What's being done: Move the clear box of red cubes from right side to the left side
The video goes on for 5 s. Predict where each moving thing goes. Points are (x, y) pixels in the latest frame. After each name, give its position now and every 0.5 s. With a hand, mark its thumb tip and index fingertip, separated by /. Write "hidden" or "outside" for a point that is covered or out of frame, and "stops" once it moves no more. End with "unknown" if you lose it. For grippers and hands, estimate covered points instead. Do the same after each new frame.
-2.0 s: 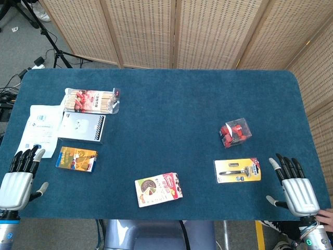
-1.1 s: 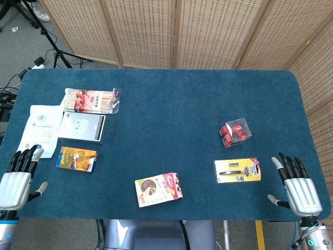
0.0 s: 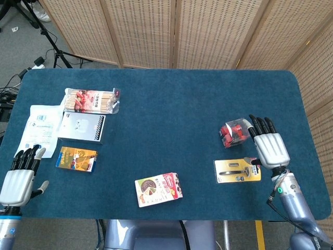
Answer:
clear box of red cubes: (235, 133) (235, 133) (235, 133) (236, 135) (236, 136) (226, 134) (198, 129) (163, 130) (155, 134) stops
right robot hand: (245, 158)/(243, 120) (236, 145)/(234, 110) (237, 147)/(234, 113) (236, 147)/(236, 118) (234, 146)/(235, 119) (225, 143)/(224, 116) (198, 138)/(194, 111) (164, 140)/(156, 113) (157, 143)/(148, 118) (166, 144)/(158, 117) (178, 143)/(170, 109)

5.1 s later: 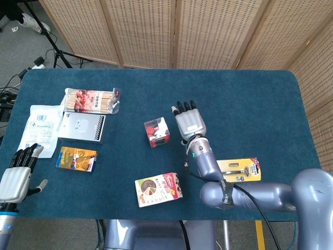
clear box of red cubes: (157, 132) (157, 132) (157, 132) (157, 132) (157, 132) (157, 132) (157, 132) (157, 132) (156, 131) (155, 128) (144, 118)
left robot hand: (46, 180)/(42, 147) (53, 182)/(50, 148) (63, 179)/(60, 146) (77, 153)/(75, 117) (116, 139)/(114, 105) (146, 142)/(149, 109) (152, 143)/(154, 110) (157, 144)/(158, 111) (157, 142)/(159, 112) (155, 137)/(156, 111) (144, 128)/(144, 101)
right robot hand: (182, 142)/(173, 107) (228, 148)/(225, 110) (268, 171)/(275, 135) (270, 172)/(279, 136) (272, 172)/(284, 135) (276, 171)/(290, 134) (276, 172)/(291, 135) (275, 174)/(289, 136) stops

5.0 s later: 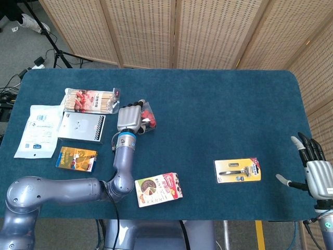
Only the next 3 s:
clear box of red cubes: (144, 118) (133, 120) (120, 126) (111, 128) stops
left robot hand: (144, 128)/(144, 101) (132, 128)/(137, 103) (117, 134)/(126, 109) (107, 136)/(118, 112) (108, 137)/(120, 115) (108, 144)/(122, 114) (104, 133)/(119, 99)

